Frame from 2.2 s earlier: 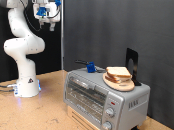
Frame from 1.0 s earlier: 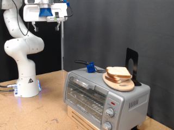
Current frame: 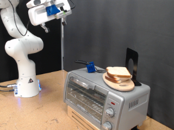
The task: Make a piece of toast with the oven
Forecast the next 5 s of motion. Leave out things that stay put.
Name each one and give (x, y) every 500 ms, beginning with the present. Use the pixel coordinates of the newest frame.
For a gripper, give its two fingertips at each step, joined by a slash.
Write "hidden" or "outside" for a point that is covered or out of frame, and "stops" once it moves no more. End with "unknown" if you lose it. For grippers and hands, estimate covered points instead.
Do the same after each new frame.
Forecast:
glass toaster oven door: (85, 99) (85, 99) (85, 99) (85, 99) (85, 99) (85, 99) (84, 99) (83, 100) (81, 102) (79, 105) (79, 105)
gripper: (49, 32)/(63, 26) (53, 38)/(67, 32) (56, 49)/(71, 43) (58, 63)/(73, 57) (58, 64)/(73, 59) (61, 70)/(76, 66) (59, 77)/(75, 74) (54, 82)/(70, 79) (46, 85)/(63, 83) (38, 92)/(55, 91) (38, 93)/(55, 91)

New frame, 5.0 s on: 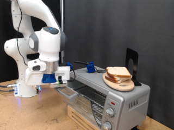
glass toaster oven door: (79, 105) (79, 105) (74, 111) (66, 121) stops
gripper: (38, 93)/(55, 91) (41, 88)/(58, 85) (39, 86)/(56, 84) (38, 88)/(55, 87) (38, 86)/(55, 84) (37, 84)/(55, 79) (42, 75)/(60, 66) (53, 68)/(69, 58) (68, 52)/(77, 45) (77, 46)/(81, 39) (85, 37)/(85, 32)

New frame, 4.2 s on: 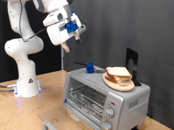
gripper: (69, 51)/(78, 44) (83, 41)/(83, 35) (84, 37)/(85, 34) (85, 40)/(87, 37) (88, 39)/(87, 36) (87, 41)/(87, 38) (89, 54)/(88, 51) (91, 62)/(90, 58) (91, 63)/(90, 59) (88, 66)/(88, 63) (90, 69)/(89, 65)

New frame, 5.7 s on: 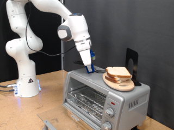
gripper: (90, 71)/(90, 67) (91, 71)/(90, 67) (91, 71)/(90, 67) (91, 70)/(90, 68) (91, 70)/(91, 67) (91, 71)/(91, 67) (91, 70)/(91, 66) (91, 68)/(90, 63) (90, 69)/(89, 64) stops

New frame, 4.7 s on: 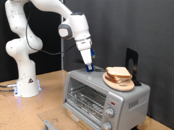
spatula with blue grip block: (91, 66) (91, 66) (91, 66) (91, 66) (91, 66) (91, 66) (91, 66) (91, 66) (91, 66) (91, 65) (92, 61)
gripper: (90, 69)/(90, 64) (90, 68)/(90, 65) (90, 68)/(90, 65) (90, 69)/(90, 64) (90, 69)/(90, 64) (90, 70)/(90, 65) (90, 70)/(90, 65) (90, 69)/(90, 65) (90, 68)/(90, 65) (90, 68)/(90, 66) (92, 63)/(92, 61)

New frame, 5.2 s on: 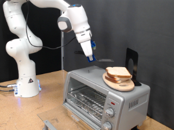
spatula with blue grip block: (92, 57) (92, 54) (83, 54) (73, 55) (69, 57) (69, 62) (74, 63) (79, 64) (82, 64) (84, 64) (85, 64)
gripper: (91, 59)/(91, 57) (91, 57)/(91, 54) (78, 56)/(81, 54) (65, 58)/(69, 55) (63, 59)/(67, 56) (61, 64)/(66, 60) (69, 66)/(72, 62) (74, 66)/(77, 62) (75, 67)/(79, 63) (77, 67)/(81, 63) (78, 66)/(82, 62)

